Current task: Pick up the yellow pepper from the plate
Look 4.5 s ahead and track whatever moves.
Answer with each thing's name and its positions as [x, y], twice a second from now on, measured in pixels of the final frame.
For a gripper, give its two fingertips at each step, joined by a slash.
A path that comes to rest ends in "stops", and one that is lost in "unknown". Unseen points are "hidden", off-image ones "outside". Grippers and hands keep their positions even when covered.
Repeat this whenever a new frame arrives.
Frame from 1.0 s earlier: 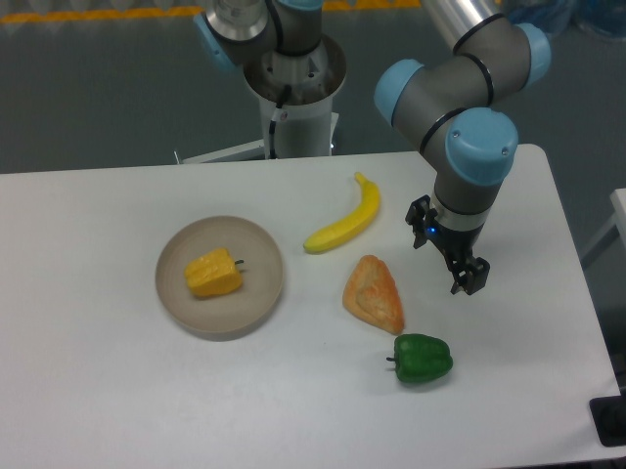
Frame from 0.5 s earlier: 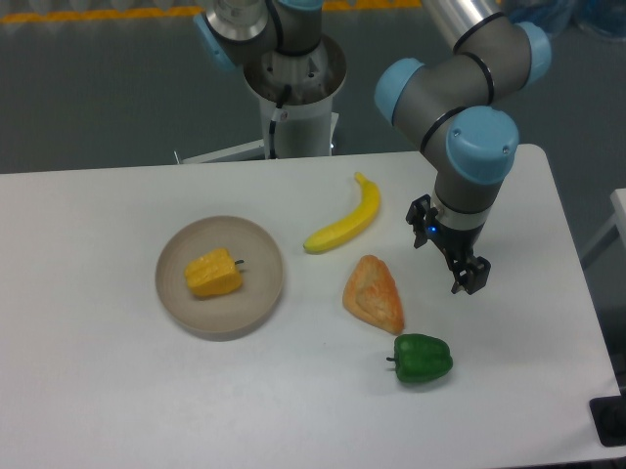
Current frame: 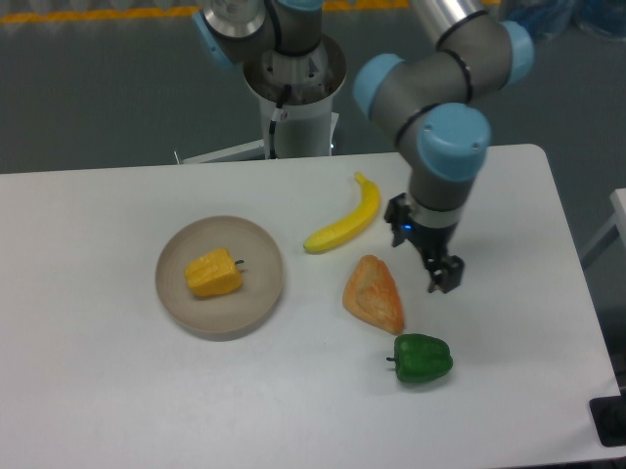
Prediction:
yellow bell pepper: [213, 274] [213, 274] [213, 274] [213, 274] [214, 274] [242, 266] [320, 251] [398, 241] [425, 244] [433, 250]
gripper: [426, 285]/[393, 244] [332, 291]/[301, 250] [247, 280]/[220, 240] [225, 287]/[201, 248] [214, 287]/[206, 272] [228, 273]/[226, 271] [327, 254]/[325, 252] [411, 243]/[409, 240] [427, 250]/[425, 248] [434, 253]/[433, 252]

